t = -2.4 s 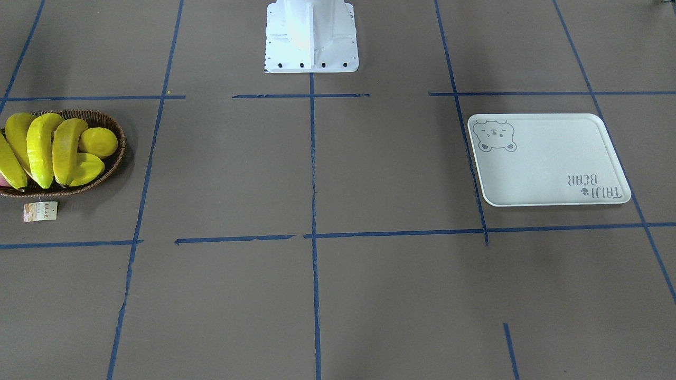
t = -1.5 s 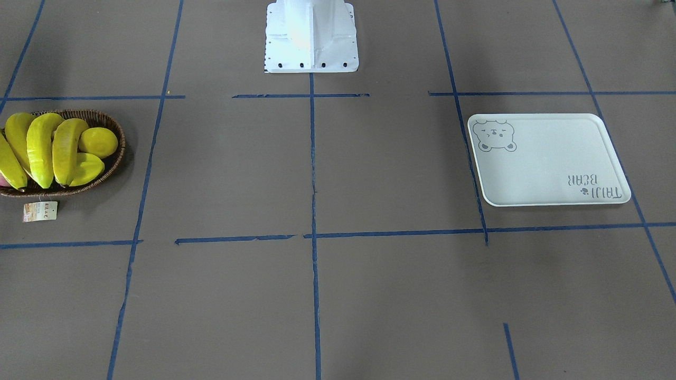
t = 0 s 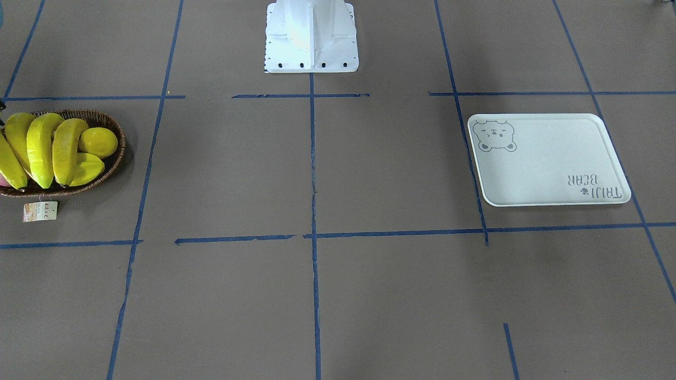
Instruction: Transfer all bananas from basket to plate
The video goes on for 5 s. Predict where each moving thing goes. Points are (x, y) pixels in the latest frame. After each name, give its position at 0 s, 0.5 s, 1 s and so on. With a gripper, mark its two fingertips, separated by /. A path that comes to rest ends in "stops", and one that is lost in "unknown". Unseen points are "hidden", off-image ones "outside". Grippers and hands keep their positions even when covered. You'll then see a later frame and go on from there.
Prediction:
yellow banana: (8, 163) (11, 164) (12, 166) (5, 176) hidden hidden (16, 170) (96, 164) (181, 158) (235, 150) (279, 140)
robot's left gripper: outside outside outside outside outside outside outside (660, 140)/(623, 126) (597, 141)/(566, 127) (521, 135)/(493, 123) (440, 125)/(410, 113)
robot's right gripper: (6, 126)/outside (2, 134)/outside (0, 138)/outside outside outside outside (30, 140)/(12, 149) (121, 134)/(106, 143) (198, 129)/(185, 138) (261, 121)/(249, 130) (304, 108)/(293, 118)

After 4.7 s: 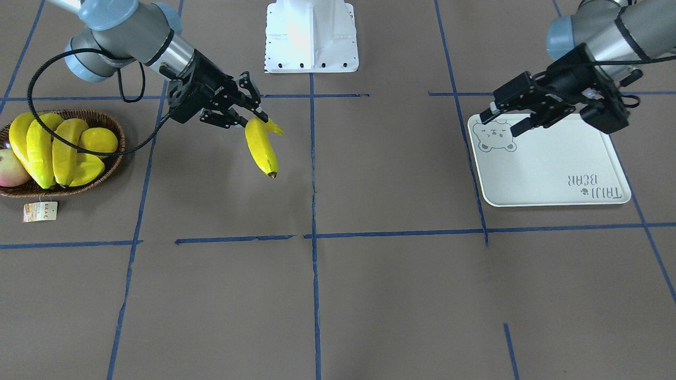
yellow banana: (261, 146) (295, 135) (330, 125) (351, 117) (358, 114) (358, 113) (371, 118) (442, 136) (507, 148) (553, 150) (599, 153)
robot's left gripper: (477, 129)/(448, 117) (407, 123)/(376, 110) (376, 120)/(344, 107) (366, 121)/(334, 108) (357, 121)/(336, 113) (352, 119)/(340, 114) (362, 122)/(351, 118) (432, 149)/(422, 149) (518, 156)/(510, 159) (575, 159)/(568, 163) (597, 163)/(590, 169)
robot's right gripper: (285, 115)/(273, 124) (318, 103)/(307, 112) (346, 95)/(335, 104) (357, 90)/(344, 100) (360, 87)/(348, 97) (365, 81)/(348, 95) (367, 74)/(336, 98) (338, 88)/(304, 107) (278, 105)/(240, 114) (209, 123)/(168, 131) (149, 129)/(106, 139)

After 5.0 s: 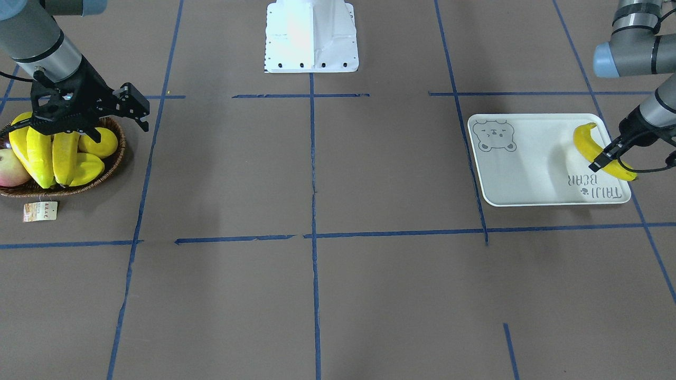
yellow banana: (601, 153) (598, 159) (595, 166) stops
darker yellow banana: (66, 150) (66, 150) (66, 150) (66, 150) (66, 150) (66, 150) (66, 150) (66, 149) (68, 146) (77, 139) (99, 132)
robot's left gripper: (597, 164)/(590, 169) (630, 162)/(606, 174) (638, 162)/(611, 172) (632, 160)/(606, 168) (631, 158)/(604, 166) (631, 158)/(605, 166) (631, 159)/(605, 166) (631, 159)/(605, 167) (631, 159)/(605, 167) (629, 160)/(603, 167) (606, 163)/(579, 162)
robot's right gripper: (148, 129)/(105, 139) (132, 129)/(88, 140) (99, 120)/(54, 129) (74, 122)/(30, 129) (90, 124)/(52, 129) (87, 124)/(50, 128) (85, 130)/(55, 133) (85, 132)/(63, 134) (85, 130)/(67, 132) (85, 116)/(66, 118) (112, 116)/(95, 120)

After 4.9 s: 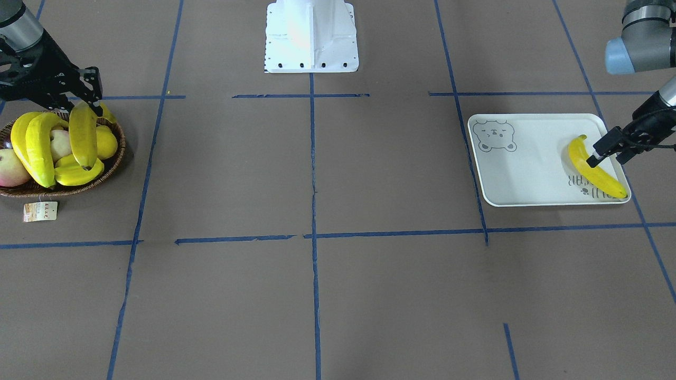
darker yellow banana: (83, 133) (150, 128) (216, 123) (275, 115) (314, 109) (330, 110) (346, 111) (349, 110) (350, 110) (358, 114) (415, 146)
robot's left gripper: (614, 163)/(586, 165) (575, 163)/(549, 156) (529, 158)/(506, 148) (464, 148)/(442, 138) (404, 131)/(380, 119) (371, 126)/(344, 113) (351, 123)/(327, 112) (341, 121)/(329, 115) (341, 120)/(331, 116) (352, 128)/(342, 125) (411, 161)/(402, 162)
robot's right gripper: (105, 115)/(87, 119) (156, 115)/(140, 120) (225, 110)/(211, 117) (293, 96)/(281, 104) (325, 91)/(313, 100) (348, 94)/(335, 103) (356, 91)/(343, 100) (357, 90)/(344, 99) (361, 84)/(336, 102) (352, 86)/(321, 107) (308, 86)/(274, 103)

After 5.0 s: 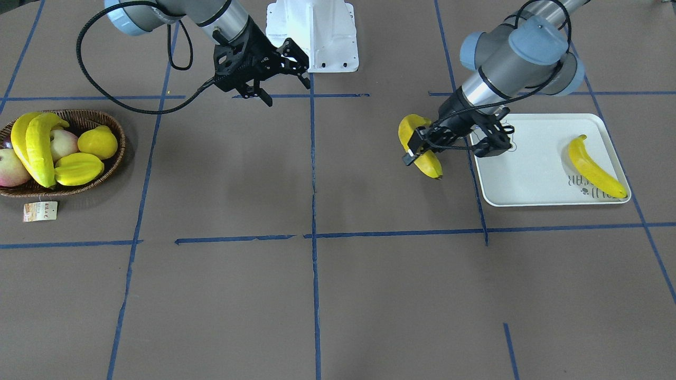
darker yellow banana: (417, 147) (489, 151) (540, 159) (578, 165) (578, 169) stops
robot's left gripper: (415, 162)/(405, 163) (501, 167)/(494, 172) (554, 172)/(549, 179) (587, 179)/(583, 186) (595, 176)/(587, 189) (592, 162)/(578, 180) (573, 155)/(556, 170) (558, 152)/(540, 166) (555, 152)/(537, 166) (551, 152)/(532, 165) (550, 151)/(531, 165)
robot's right gripper: (307, 87)/(272, 103) (268, 111)/(231, 123) (230, 125)/(192, 137) (221, 127)/(182, 139) (220, 128)/(181, 140) (192, 132)/(153, 143) (127, 118)/(86, 130) (87, 110)/(46, 123) (72, 115)/(30, 127) (68, 120)/(26, 130) (72, 126)/(32, 136)

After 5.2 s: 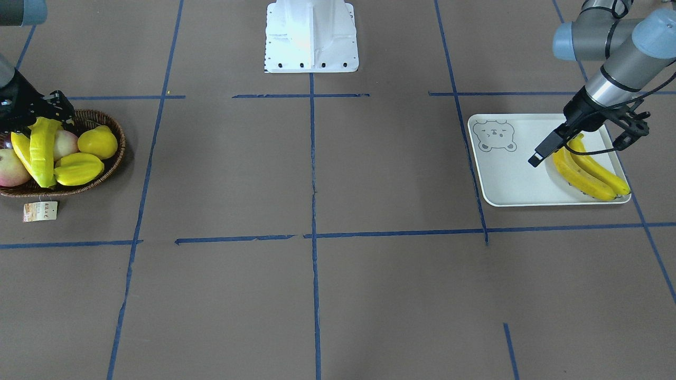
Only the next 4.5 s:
bright greenish-yellow banana: (43, 150) (46, 150) (44, 147) (40, 144) (47, 139) (107, 136) (175, 132) (248, 114) (298, 104) (312, 101)
robot's left gripper: (550, 151)/(531, 164) (549, 151)/(530, 164) (549, 151)/(530, 164) (545, 151)/(526, 164) (517, 152)/(495, 158) (454, 145)/(427, 140) (412, 134)/(383, 121) (377, 123)/(346, 107) (343, 116)/(311, 99) (336, 118)/(305, 103)
robot's right gripper: (73, 128)/(35, 138) (70, 133)/(45, 140) (66, 134)/(47, 139) (56, 129)/(38, 133) (70, 124)/(54, 130) (122, 132)/(107, 139) (188, 119)/(175, 127) (262, 101)/(250, 109) (310, 90)/(297, 99) (323, 85)/(311, 95)

